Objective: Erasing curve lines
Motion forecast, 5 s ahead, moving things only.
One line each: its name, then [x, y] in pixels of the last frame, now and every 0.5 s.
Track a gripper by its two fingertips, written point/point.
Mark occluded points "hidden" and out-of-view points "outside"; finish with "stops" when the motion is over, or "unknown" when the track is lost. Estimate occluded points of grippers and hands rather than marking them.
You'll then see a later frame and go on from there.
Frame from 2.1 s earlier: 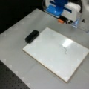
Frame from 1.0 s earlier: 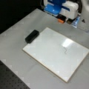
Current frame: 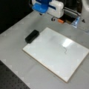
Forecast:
gripper: [42, 15]/[52, 20] [35, 16]/[44, 21] [29, 15]/[38, 20] [25, 18]/[34, 22] [25, 20]/[33, 25] [25, 23]/[33, 28] [25, 25]/[34, 29] [26, 28]/[34, 32] [26, 30]/[34, 34] [26, 31]/[34, 35] [26, 31]/[34, 35]

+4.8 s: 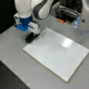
black whiteboard eraser: [32, 36] [32, 36] [32, 36] [32, 36] [32, 36] [32, 36] [32, 36] [32, 37] [32, 37] [32, 36] [33, 34]
gripper: [26, 31]/[34, 35] [27, 32]/[35, 36] [28, 33]/[36, 37] [28, 34]/[36, 37] [28, 34]/[36, 38] [28, 34]/[36, 38] [28, 34]/[35, 38] [29, 35]/[34, 38] [29, 36]/[33, 38] [29, 35]/[33, 37] [30, 34]/[34, 37]

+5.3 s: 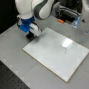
black whiteboard eraser: [34, 33] [38, 33] [42, 33] [47, 33] [51, 34] [55, 36] [59, 38] [60, 38] [61, 39] [61, 40] [61, 42]
gripper: [31, 33]/[35, 36] [33, 33]/[37, 36] [38, 32]/[42, 36] [44, 31]/[47, 35] [47, 32]/[50, 35] [52, 35]/[55, 38] [56, 36]/[58, 40] [57, 36]/[60, 40] [59, 36]/[61, 40] [59, 39]/[61, 42] [59, 40]/[61, 43]

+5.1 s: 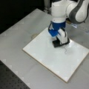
black whiteboard eraser: [61, 42] [60, 43] [60, 44] [61, 45] [62, 47] [63, 49] [63, 52] [64, 54] [65, 56] [65, 56] [66, 47]
gripper: [59, 40]/[61, 43] [58, 41]/[60, 44] [57, 42]/[60, 45] [58, 43]/[60, 47] [59, 45]/[62, 49] [61, 47]/[63, 51] [61, 49]/[63, 52] [62, 53]/[64, 56] [62, 54]/[65, 58] [62, 54]/[64, 58] [63, 46]/[66, 49]

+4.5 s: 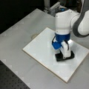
black whiteboard eraser: [65, 56] [66, 47] [64, 43] [60, 38] [54, 33] [47, 31] [40, 28] [35, 27] [33, 28] [33, 30] [33, 32]
gripper: [62, 54]/[64, 58] [63, 46]/[66, 49] [63, 40]/[65, 44] [58, 35]/[61, 39] [52, 31]/[55, 35] [44, 29]/[47, 32] [36, 26]/[40, 30] [33, 25]/[37, 28] [29, 26]/[34, 29] [29, 28]/[34, 31] [30, 31]/[35, 33]

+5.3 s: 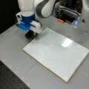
black whiteboard eraser: [33, 33] [32, 33] [32, 34] [33, 34] [34, 35] [34, 35] [34, 36] stops
gripper: [29, 32]/[34, 34] [29, 33]/[33, 35] [29, 33]/[33, 35] [30, 34]/[34, 36] [31, 34]/[35, 36] [31, 34]/[35, 37] [29, 33]/[36, 37] [28, 29]/[35, 33] [31, 27]/[38, 32] [38, 30]/[44, 36] [41, 33]/[47, 39]

